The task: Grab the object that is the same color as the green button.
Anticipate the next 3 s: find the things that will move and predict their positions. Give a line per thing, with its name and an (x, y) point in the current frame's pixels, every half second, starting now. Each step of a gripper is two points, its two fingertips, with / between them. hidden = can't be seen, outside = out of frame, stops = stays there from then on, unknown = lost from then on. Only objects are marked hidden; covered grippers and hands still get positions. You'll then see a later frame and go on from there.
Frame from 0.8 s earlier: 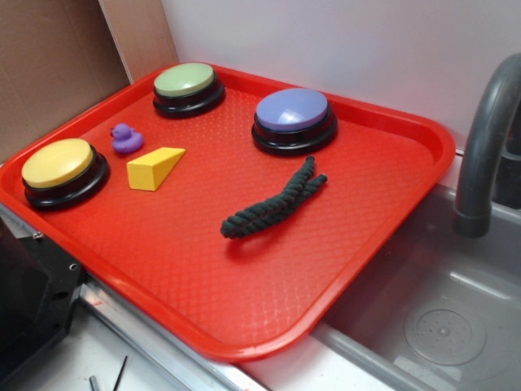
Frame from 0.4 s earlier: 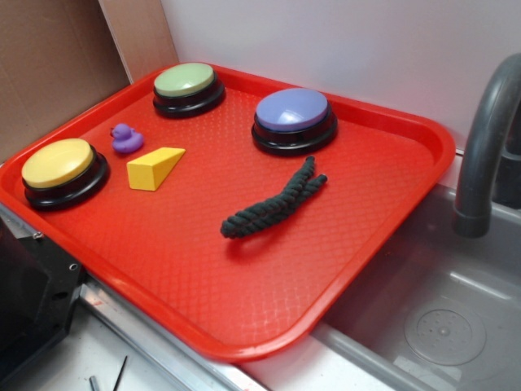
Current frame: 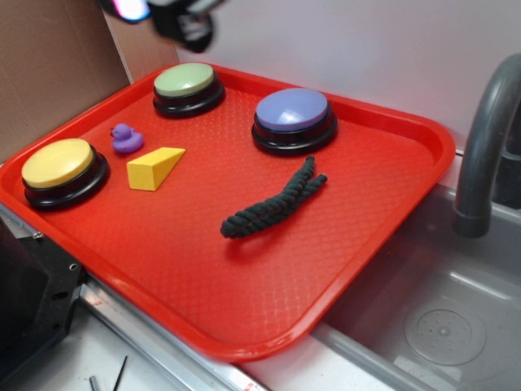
dark green rope: (277, 205) (277, 205) (277, 205) (277, 205) (278, 206) (276, 206) (253, 205)
robot's right gripper: (149, 22)/(199, 41) (241, 127)/(302, 152) (244, 174)/(299, 202) (248, 177)/(302, 206) (262, 204)/(317, 233) (293, 213)/(338, 231) (282, 213)/(304, 225)

